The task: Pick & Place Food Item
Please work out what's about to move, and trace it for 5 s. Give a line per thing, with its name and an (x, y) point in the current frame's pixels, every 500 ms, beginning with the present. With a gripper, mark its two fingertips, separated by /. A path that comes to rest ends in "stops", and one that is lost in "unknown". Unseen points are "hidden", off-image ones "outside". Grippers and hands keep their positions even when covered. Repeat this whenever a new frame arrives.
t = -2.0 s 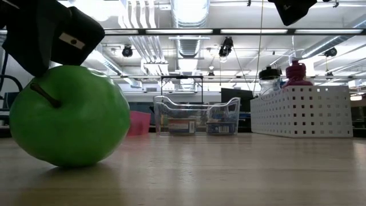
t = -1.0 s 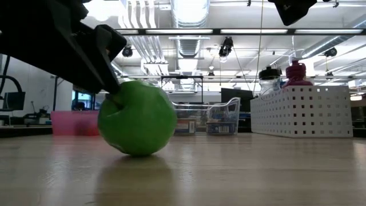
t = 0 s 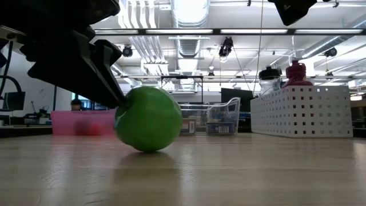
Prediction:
green apple: (148, 119) (147, 119) (149, 117) (153, 104) (151, 81) (141, 71) (117, 107) (117, 119) (122, 121) stops
robot's left gripper: (125, 88)/(118, 88) (122, 89)/(121, 89) (123, 87)/(123, 87) (134, 66)/(134, 66) (139, 45)/(139, 45) (138, 38)/(138, 38) (130, 62)/(130, 62) (129, 64)/(129, 64) (129, 51)/(129, 51) (133, 73)/(133, 73) (131, 82)/(134, 81)

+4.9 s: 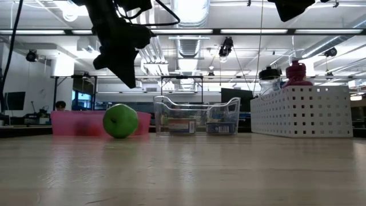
green apple: (121, 121) (121, 121) (122, 121) (121, 121) (122, 121) (124, 113) (123, 99) (116, 99) (113, 112) (112, 121) (112, 121)
robot's left gripper: (132, 81)/(133, 80) (115, 93)/(132, 90) (112, 107)/(135, 103) (111, 117)/(136, 114) (112, 117)/(134, 114) (114, 113)/(134, 111) (117, 84)/(136, 83) (107, 90)/(127, 92) (107, 94)/(130, 96) (120, 90)/(141, 88) (137, 65)/(154, 55)

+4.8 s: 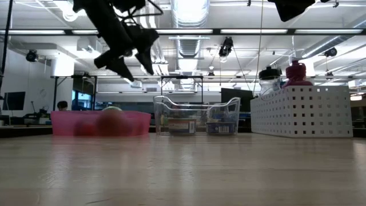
teal tuna can: hidden hidden hidden hidden hidden hidden hidden (365, 141) (313, 140) (265, 138) (246, 136)
robot's left gripper: (132, 75)/(151, 69) (139, 51)/(154, 38) (144, 42)/(157, 26) (148, 14)/outside (147, 10)/outside stops
robot's right gripper: outside outside outside outside outside (340, 9)/(340, 9) outside outside (285, 127)/(285, 127) (243, 128)/(243, 128) (230, 124)/(230, 124)

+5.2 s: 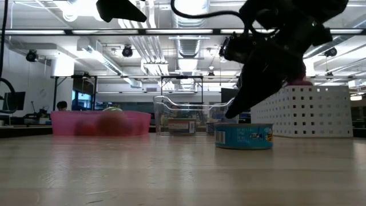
teal tuna can: (244, 136) (244, 136) (244, 136) (244, 136) (243, 136) (243, 136) (243, 136) (243, 136) (245, 130) (247, 124) (249, 117)
robot's right gripper: (228, 117)/(228, 117) (252, 118)/(252, 118) (255, 119)/(255, 119) (258, 121)/(258, 121) (258, 124)/(258, 124) (260, 127)/(260, 127) (254, 114)/(254, 114) (251, 118)/(251, 118) (255, 124)/(255, 124) (257, 126)/(257, 126) (256, 129)/(256, 129)

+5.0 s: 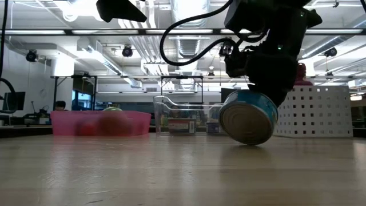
robot's right gripper: (256, 129)/(256, 129) (262, 138)/(262, 138) (264, 139)/(264, 139) (267, 131)/(267, 131) (272, 106)/(272, 106) (272, 85)/(272, 85) (273, 71)/(273, 71) (285, 54)/(285, 54) (289, 50)/(279, 58) (292, 48)/(275, 61) (291, 48)/(276, 61)

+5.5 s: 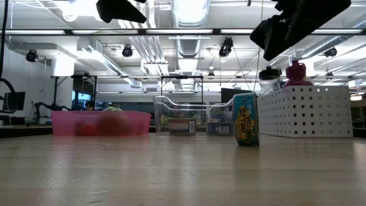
teal tuna can: (246, 119) (246, 119) (246, 119) (246, 119) (246, 119) (247, 119) (248, 119) (249, 118) (249, 118) (250, 118) (237, 95)
robot's right gripper: (288, 43)/(269, 57) (294, 42)/(260, 61) (292, 43)/(256, 62) (288, 40)/(250, 58) (270, 70)/(235, 73) (262, 100)/(230, 97) (270, 114)/(236, 111) (269, 118)/(238, 116) (263, 119)/(240, 118) (256, 119)/(246, 118) (229, 79)/(223, 82)

